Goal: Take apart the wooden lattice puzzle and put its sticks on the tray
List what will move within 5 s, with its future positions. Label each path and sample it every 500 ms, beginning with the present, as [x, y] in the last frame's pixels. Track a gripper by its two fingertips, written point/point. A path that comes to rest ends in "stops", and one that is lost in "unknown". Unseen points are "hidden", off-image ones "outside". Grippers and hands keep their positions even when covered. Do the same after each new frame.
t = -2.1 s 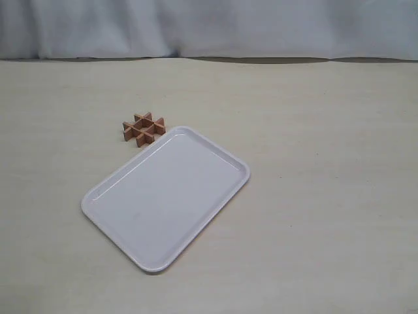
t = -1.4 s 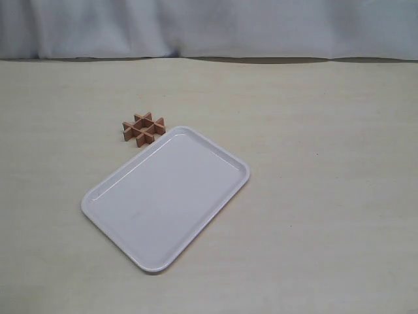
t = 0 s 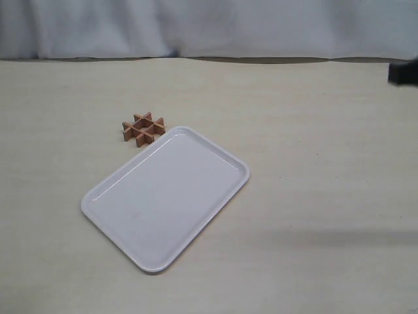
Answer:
notched wooden stick: [138, 132] [138, 132] [138, 132] [138, 132] [138, 132] [138, 132] [138, 131] [138, 130] [116, 107] [118, 110] [151, 171]
robot's right gripper: outside [327, 139]/[330, 138] [211, 144]/[213, 142] [163, 151]/[165, 149] [147, 119]/[151, 117] [144, 141]/[158, 131] [141, 144]/[155, 133] [146, 141]/[149, 139] [126, 121]/[129, 118] [126, 122]/[129, 119] [159, 182]/[162, 180]

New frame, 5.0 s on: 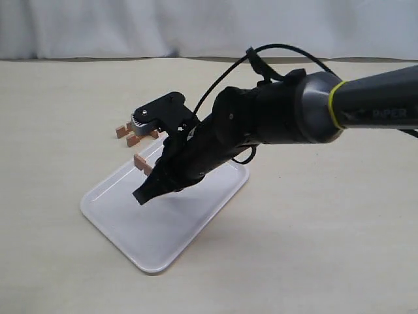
notched wooden stick: [151, 171] [144, 190] [138, 209] stops
notched wooden stick: [145, 126] hidden hidden hidden [145, 126] [142, 126] [145, 111] [151, 125] [161, 172] [168, 191] [168, 197]
robot's right gripper: [159, 182]/[162, 180] [129, 196]/[158, 173] [119, 153]/[145, 125] [135, 141]/[161, 122] [141, 139]/[158, 126] [150, 134]/[153, 132] [148, 120]/[151, 118] [160, 136]/[163, 133] [171, 186]/[174, 184] [172, 204]/[181, 197] [156, 194]/[185, 173]

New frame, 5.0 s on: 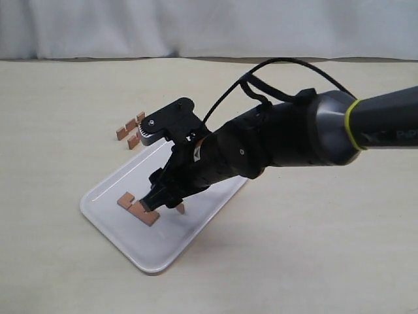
notched wooden stick: [141, 134] [141, 134] [141, 134] hidden hidden hidden hidden hidden [172, 148] [173, 168] [174, 185]
robot's right gripper: [156, 194]/[185, 173] [127, 160]/[159, 141] [94, 139]/[127, 125] [108, 138]/[143, 121] [115, 144]/[149, 131] [124, 142]/[146, 135] [143, 137]/[147, 136] [133, 93]/[137, 92] [175, 164]/[178, 161] [178, 181]/[181, 179] [167, 187]/[188, 169]

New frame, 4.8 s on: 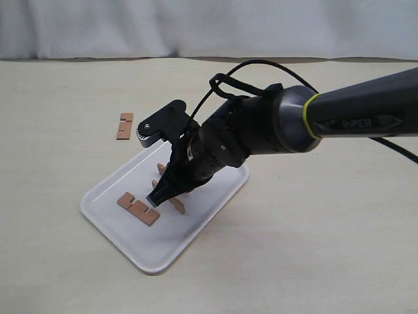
notched wooden stick: [173, 180] [176, 192] stops
robot's right gripper: [176, 182]/[181, 178] [130, 150]/[156, 132] [106, 144]/[132, 130] [104, 143]/[131, 134] [110, 139]/[136, 133] [120, 130]/[122, 129] [96, 129]/[130, 124] [99, 128]/[134, 121] [113, 132]/[132, 128] [123, 124]/[125, 123] [109, 120]/[139, 116]

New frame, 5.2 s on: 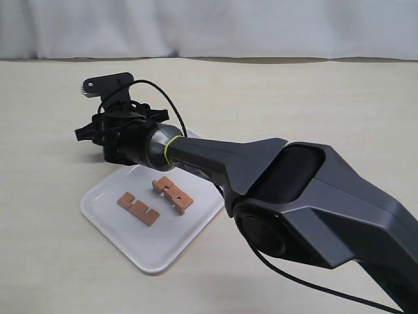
notched wooden stick: hidden hidden [135, 119] hidden hidden [191, 129] [198, 165] [200, 173] stops
robot's right gripper: [109, 122]/[139, 116] [114, 125]/[132, 120] [107, 109]/[126, 102] [108, 94]/[126, 84] [139, 115]/[156, 101] [184, 146]/[199, 133] [191, 184]/[201, 167] [195, 158]/[212, 137] [289, 161]/[291, 159] [380, 131]/[383, 131] outside

